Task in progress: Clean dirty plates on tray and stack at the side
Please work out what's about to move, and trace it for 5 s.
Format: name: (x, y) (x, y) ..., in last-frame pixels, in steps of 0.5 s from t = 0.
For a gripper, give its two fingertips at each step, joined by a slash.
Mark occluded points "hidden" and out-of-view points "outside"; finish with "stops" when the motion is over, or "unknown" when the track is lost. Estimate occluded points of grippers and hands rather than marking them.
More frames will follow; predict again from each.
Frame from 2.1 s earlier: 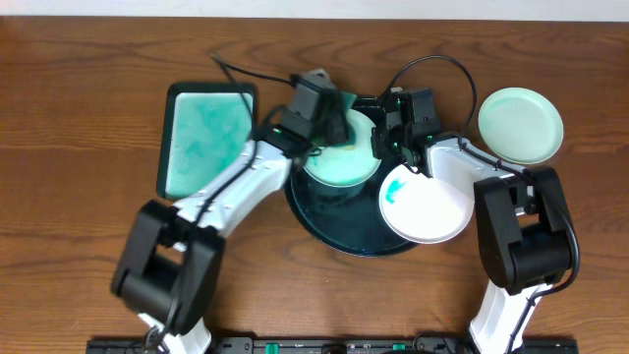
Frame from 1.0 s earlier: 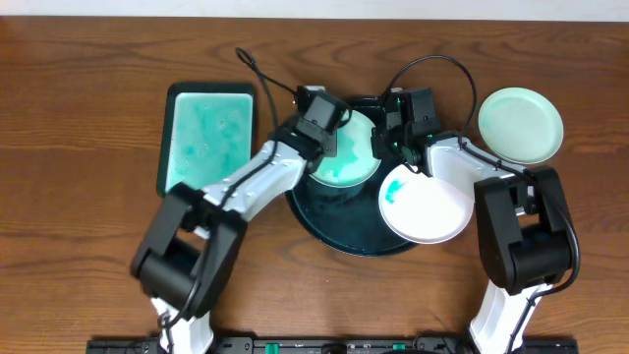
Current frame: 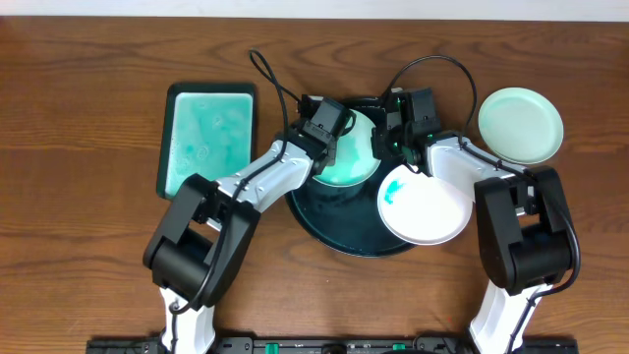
green and yellow sponge: (325, 147) (279, 116) (224, 132) (210, 139) stops
mint green plate: (340, 148) (339, 148) (351, 138) (360, 122) (360, 115) (365, 116) (397, 113) (497, 103) (516, 122) (519, 125) (520, 124)
robot's left gripper: (306, 141)/(308, 141) (265, 101)/(267, 101) (213, 129)/(214, 129) (199, 133)/(204, 131) (190, 137)/(213, 128) stops
robot's right gripper: (376, 136)/(376, 136) (376, 136)/(376, 136) (389, 115)/(389, 115) (384, 91)/(384, 91) (364, 87)/(364, 87) (362, 88)/(362, 88) (404, 83)/(404, 83) (543, 107)/(543, 107) (555, 130)/(565, 139) (531, 131)/(555, 147) (458, 191)/(497, 210)

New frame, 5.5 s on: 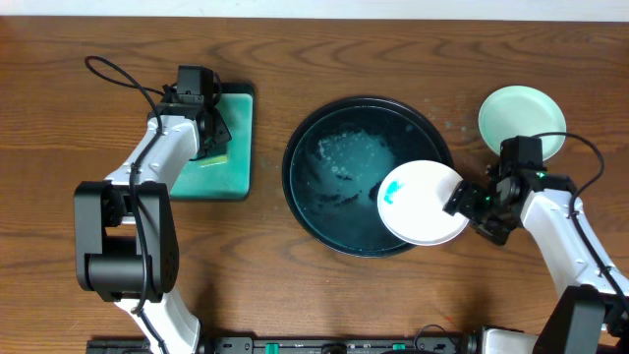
green and yellow sponge: (210, 142) (210, 142) (210, 142) (210, 142) (210, 141) (208, 139) (211, 136) (251, 131) (316, 141) (357, 159) (358, 162)
white plate: (424, 203) (414, 199) (393, 183) (369, 165) (363, 163) stops
robot's left gripper: (189, 142)/(214, 132) (188, 142)/(214, 132) (187, 143)/(216, 132) (185, 140)/(218, 127) (186, 142)/(213, 130) (203, 136)/(205, 135) (205, 125)/(208, 123) (245, 127)/(248, 126) (336, 128)/(339, 128) (348, 154)/(351, 153) (331, 140)/(334, 140)
robot's right gripper: (445, 207)/(475, 227) (449, 215)/(453, 217) (446, 186)/(446, 186) (405, 169)/(405, 169) stops

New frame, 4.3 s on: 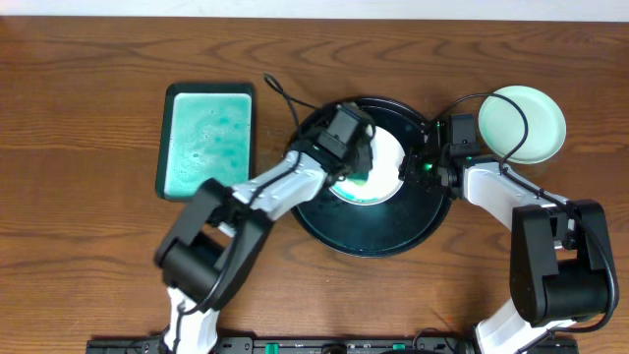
green and yellow sponge: (357, 158) (357, 161) (358, 163) (359, 165) (358, 163) (359, 166) (346, 164) (354, 166) (348, 164) (294, 147) (227, 131)
white plate: (362, 164) (361, 164) (361, 164) (361, 163) (361, 163) (361, 163) (361, 162) (361, 162) (361, 163) (364, 155) (371, 141)
robot's left gripper: (358, 153)/(361, 153) (326, 143)/(329, 143) (363, 149)/(366, 149) (347, 155)/(373, 156) (348, 148)/(367, 150) (356, 160)/(358, 160) (325, 149)/(326, 150) (360, 152)/(362, 152) (330, 146)/(331, 146) (301, 106)/(303, 106) (217, 131)/(219, 131)
robot's right gripper: (401, 168)/(401, 168) (400, 169)/(400, 169) (400, 169)/(400, 169) (400, 169)/(400, 169) (400, 169)/(400, 169) (400, 169)/(400, 169) (400, 169)/(400, 169) (400, 169)/(400, 169) (400, 170)/(400, 170) (403, 173)/(403, 173) (412, 129)/(412, 129)

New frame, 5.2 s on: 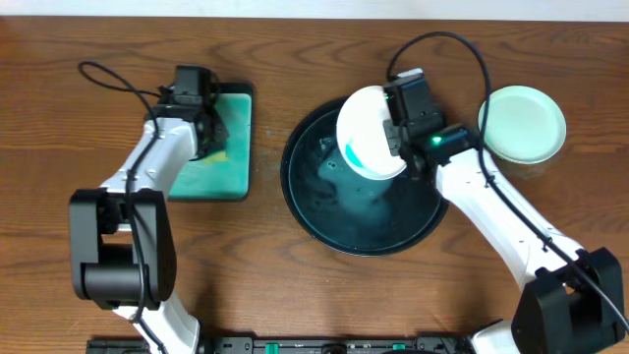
white plate: (375, 133) (384, 119) (385, 99) (390, 103) (388, 107) (453, 102) (519, 99) (521, 119) stops
robot's left gripper: (201, 137)/(203, 136) (186, 140)/(210, 128) (181, 136)/(212, 119) stops
robot's right gripper: (415, 118)/(415, 118) (407, 104)/(407, 104) (390, 76)/(390, 76) (386, 78)/(386, 78) (397, 93)/(397, 93) (492, 88)/(492, 88) (568, 126)/(568, 126) (557, 130)/(576, 155) (533, 130)/(575, 160) (460, 171)/(505, 190) (439, 174)/(487, 176)

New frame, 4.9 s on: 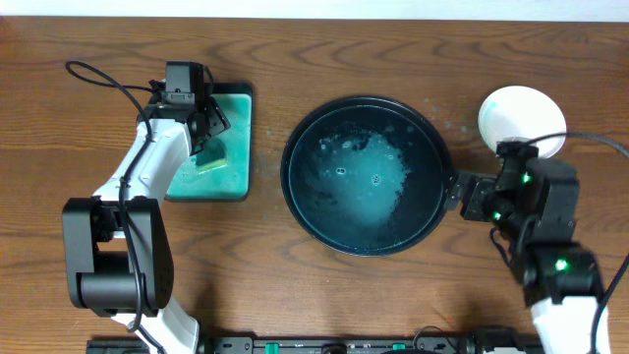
robot's left gripper: (181, 136)/(213, 119) (181, 136)/(213, 119) (181, 136)/(213, 119) (181, 136)/(213, 119) (181, 136)/(213, 119) (181, 139)/(213, 122) (177, 148)/(214, 139) (179, 180)/(218, 181) (172, 201)/(214, 202) (167, 201)/(211, 202) (166, 201)/(210, 201)
robot's right gripper: (444, 171)/(492, 176) (431, 199)/(480, 190) (437, 205)/(489, 196) (440, 205)/(493, 197) stops

